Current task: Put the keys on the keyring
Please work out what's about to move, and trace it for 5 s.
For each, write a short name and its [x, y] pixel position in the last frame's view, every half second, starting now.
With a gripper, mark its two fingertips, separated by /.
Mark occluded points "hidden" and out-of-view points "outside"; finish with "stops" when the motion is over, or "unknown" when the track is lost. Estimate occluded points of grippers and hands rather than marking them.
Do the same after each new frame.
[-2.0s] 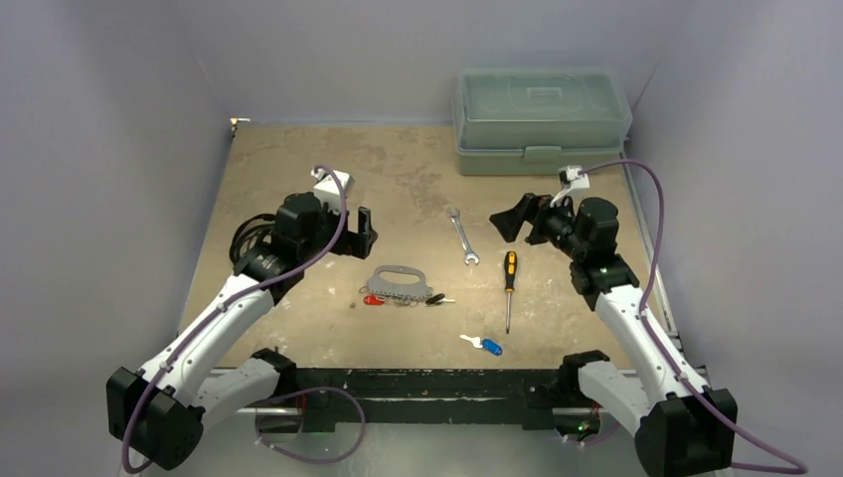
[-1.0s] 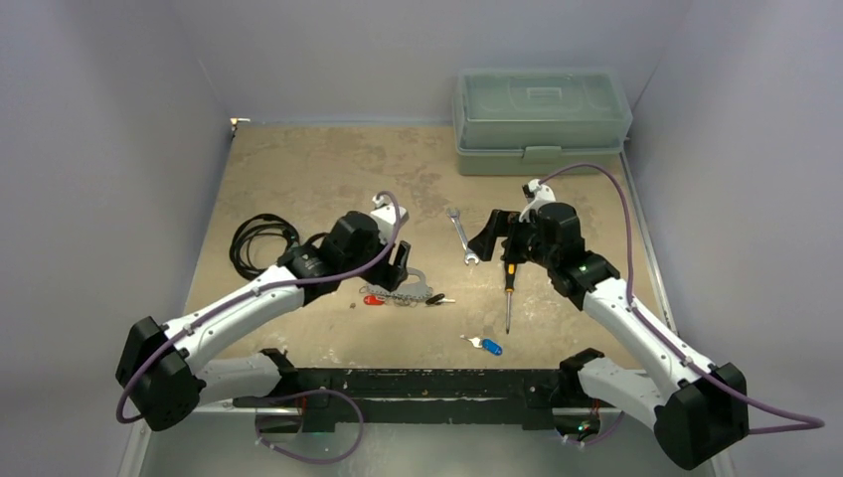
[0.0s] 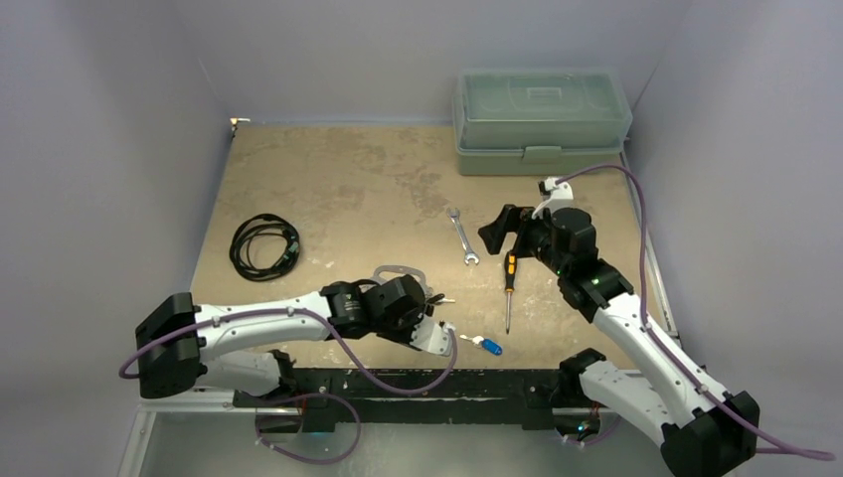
robot's left gripper: [410, 310]/[405, 326] [409, 312]/[405, 321] [413, 304]/[409, 312] [414, 301]/[411, 307] [414, 300]/[412, 304] [415, 298]/[415, 299] [417, 306]/[416, 308] [419, 317]/[419, 318] [418, 311]/[414, 321] stops

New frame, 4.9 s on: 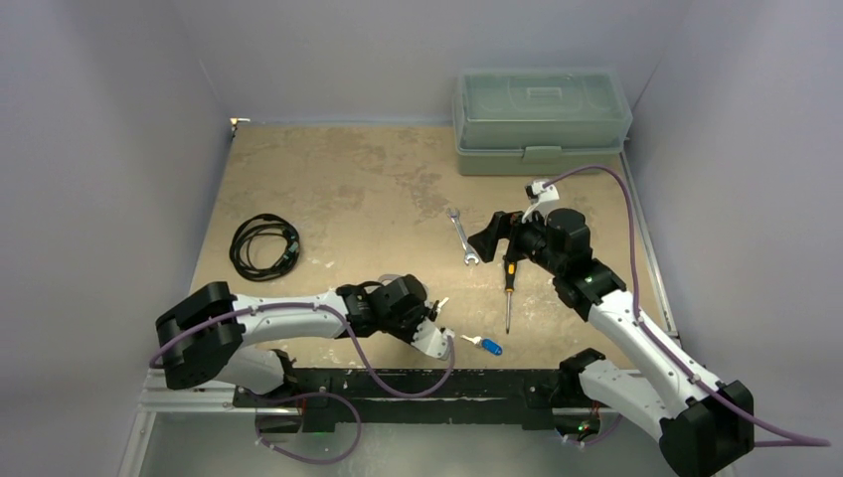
grey metal keyring holder with attached keys: [403, 293] [403, 293] [403, 293] [406, 298] [411, 303] [423, 307] [429, 315] [419, 320] [406, 316] [406, 324] [393, 332]
robot's left gripper: [417, 311]/[412, 324] [415, 313]/[412, 321] [415, 314]/[413, 319] [416, 313]/[415, 315] [419, 312]/[419, 313] [426, 309]/[426, 311] [428, 313]/[428, 316] [420, 313]/[420, 315] [412, 313]/[412, 316] [403, 321]/[403, 323] [403, 321]/[403, 324]
robot's right gripper: [470, 238]/[501, 231] [471, 237]/[502, 230] [470, 238]/[500, 231] [470, 239]/[500, 231] [470, 239]/[500, 231] [461, 244]/[486, 229] [464, 284]/[470, 249] [435, 318]/[431, 277] [414, 314]/[414, 284] [414, 306]/[417, 279] [431, 311]/[428, 262]

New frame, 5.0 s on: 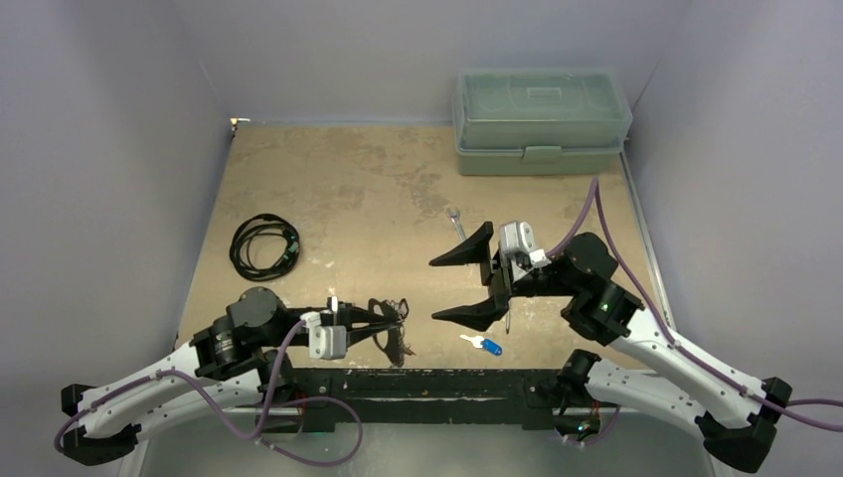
robot's left gripper: [403, 321]/[403, 324] [402, 321]/[402, 323] [401, 315]/[402, 317] [402, 318]/[403, 320] [402, 317]/[402, 319] [402, 317]/[402, 319] [402, 317]/[402, 319] [402, 316]/[402, 319] [402, 316]/[402, 318] [402, 317]/[402, 323] [397, 304]/[398, 319]
robot's right gripper: [432, 312]/[428, 263] [420, 322]/[416, 299] [409, 333]/[405, 318] [407, 327]/[404, 305] [406, 324]/[404, 308] [403, 325]/[401, 311] [402, 321]/[401, 313] [403, 323]/[401, 313] [402, 321]/[401, 318] [403, 319]/[403, 319] [406, 312]/[406, 311]

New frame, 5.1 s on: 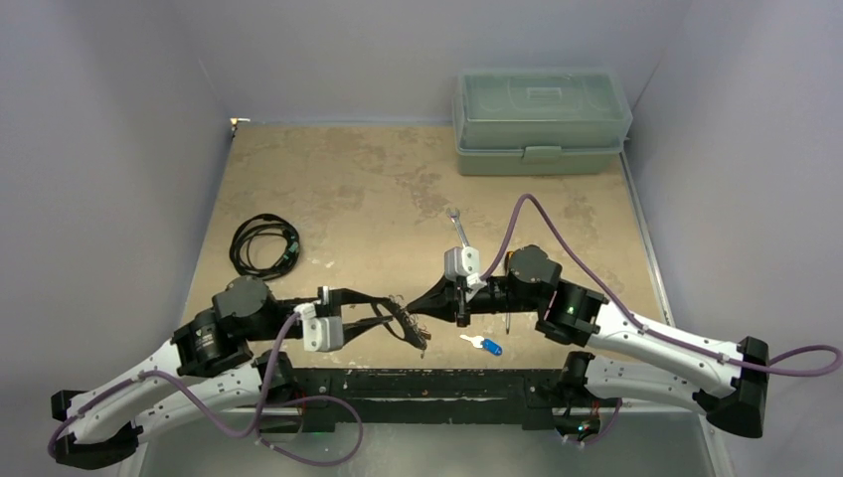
grey metal keyring holder with attached keys: [403, 324] [406, 294] [420, 297] [421, 306] [419, 308] [420, 306] [418, 311] [418, 315] [418, 319] [414, 320] [410, 320]
robot's left gripper: [393, 301]/[394, 316] [399, 294]/[399, 307] [398, 282]/[404, 310] [414, 308]/[414, 319] [413, 305]/[415, 319] [406, 294]/[410, 317] [409, 298]/[412, 317] [413, 308]/[414, 319] [414, 309]/[415, 313] [414, 310]/[415, 315] [409, 306]/[409, 308]
robot's right gripper: [407, 308]/[407, 308] [414, 281]/[414, 281] [429, 280]/[429, 280] [427, 295]/[427, 294] [418, 301]/[418, 301] [418, 297]/[418, 297] [418, 301]/[418, 300] [415, 303]/[415, 302] [416, 305]/[416, 305] [416, 309]/[416, 309] [415, 315]/[416, 296]

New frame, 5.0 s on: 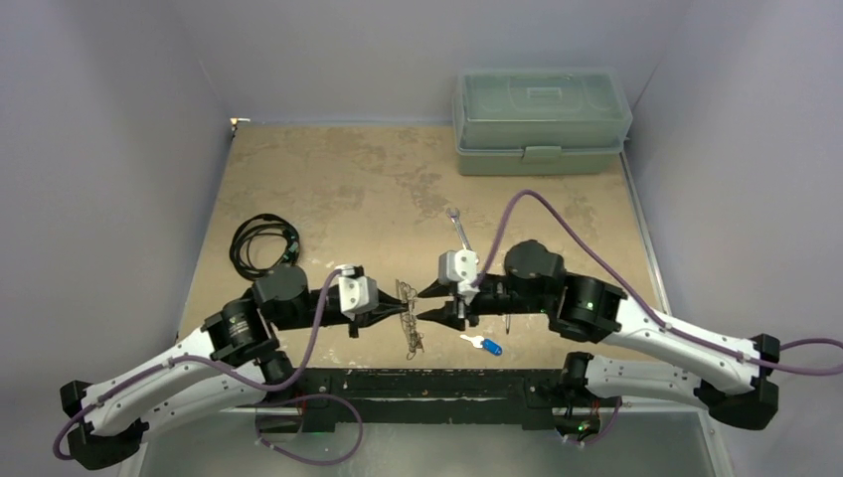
robot's left gripper: [408, 305]/[408, 307] [399, 305]/[400, 307] [397, 309]/[397, 311] [397, 316]/[397, 319] [398, 316]/[398, 319] [399, 315]/[399, 317] [401, 315]/[401, 318] [403, 312]/[403, 322] [395, 298]/[397, 324] [390, 296]/[392, 311] [398, 305]/[398, 315]
robot's right gripper: [416, 315]/[417, 296] [409, 327]/[407, 313] [398, 329]/[395, 315] [400, 325]/[398, 310] [397, 321]/[396, 313] [398, 321]/[396, 312] [396, 317]/[396, 315] [395, 314]/[395, 314] [400, 317]/[400, 317] [407, 306]/[407, 306] [410, 306]/[410, 306]

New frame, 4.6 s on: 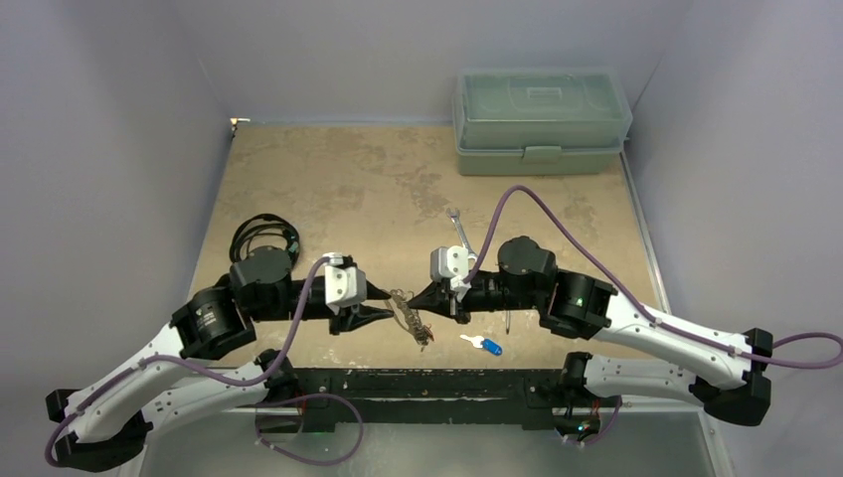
grey metal keyring holder with attached keys: [411, 320] [414, 321] [415, 320] [414, 320] [414, 320] [414, 324] [408, 326] [403, 332] stops
robot's left gripper: [393, 299]/[395, 312] [400, 305]/[401, 315] [407, 306]/[407, 313] [409, 309]/[409, 312] [404, 312]/[404, 315] [407, 314]/[406, 316] [407, 317]/[407, 320] [407, 333]/[406, 336] [410, 328]/[410, 331] [409, 317]/[409, 320] [403, 311]/[403, 313]
robot's right gripper: [408, 304]/[408, 304] [410, 307]/[410, 306] [410, 307]/[410, 307] [411, 309]/[411, 304] [430, 319]/[437, 271] [397, 324]/[396, 309] [420, 350]/[411, 292] [415, 343]/[399, 299] [412, 338]/[398, 312] [403, 328]/[393, 286] [448, 307]/[446, 287]

